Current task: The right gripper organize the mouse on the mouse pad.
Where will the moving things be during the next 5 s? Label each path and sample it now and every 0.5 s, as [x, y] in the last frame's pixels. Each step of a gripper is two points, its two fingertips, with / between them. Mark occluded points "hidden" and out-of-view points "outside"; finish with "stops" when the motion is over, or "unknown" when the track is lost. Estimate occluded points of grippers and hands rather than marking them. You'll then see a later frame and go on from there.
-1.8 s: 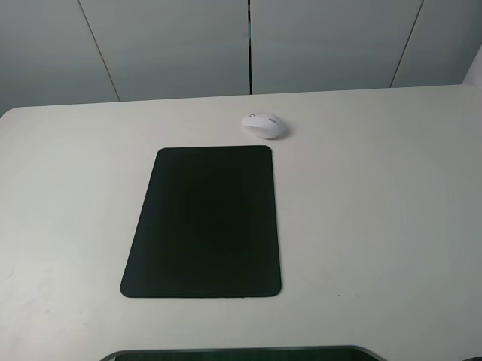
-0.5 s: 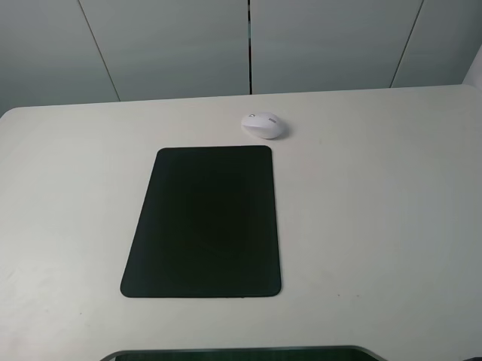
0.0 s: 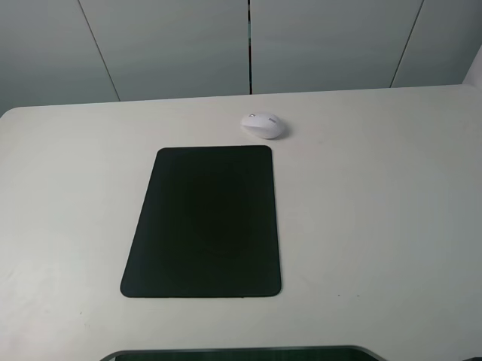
right gripper: outside [401, 65]/[423, 33] [326, 72]/[349, 41] [285, 86]/[306, 56] [271, 107]/[289, 79] [260, 127]/[277, 99] [252, 133]/[272, 105] [251, 132]/[271, 104] [249, 139]/[270, 111] [252, 139]/[270, 113] [254, 133]/[268, 112]

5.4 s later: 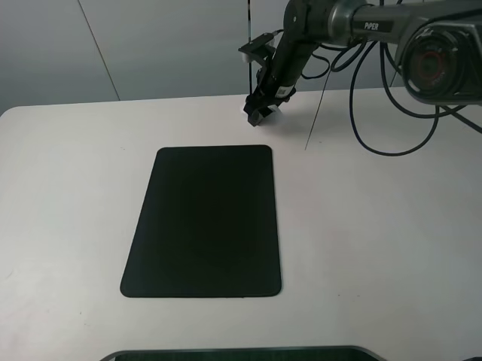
white computer mouse: [261, 112] [248, 112] [234, 112] [221, 121] [213, 165] [210, 193] [209, 196] [209, 200] [209, 203] [206, 207] [206, 207]
right gripper: [253, 126]/[267, 105] [235, 125]/[257, 107] [218, 123]/[247, 110] [202, 131]/[237, 121] [194, 174]/[231, 166] [191, 201]/[228, 194] [190, 205]/[227, 196] [192, 210]/[227, 198] [190, 211]/[228, 199] [183, 215]/[231, 199] [172, 190]/[232, 169]

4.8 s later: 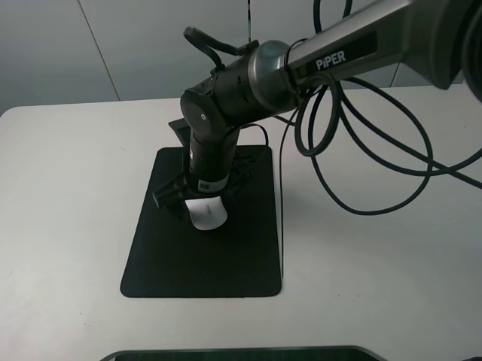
right gripper: [178, 217]/[235, 199] [162, 148]/[227, 125] [270, 82]/[334, 45] outside outside outside outside outside outside outside outside

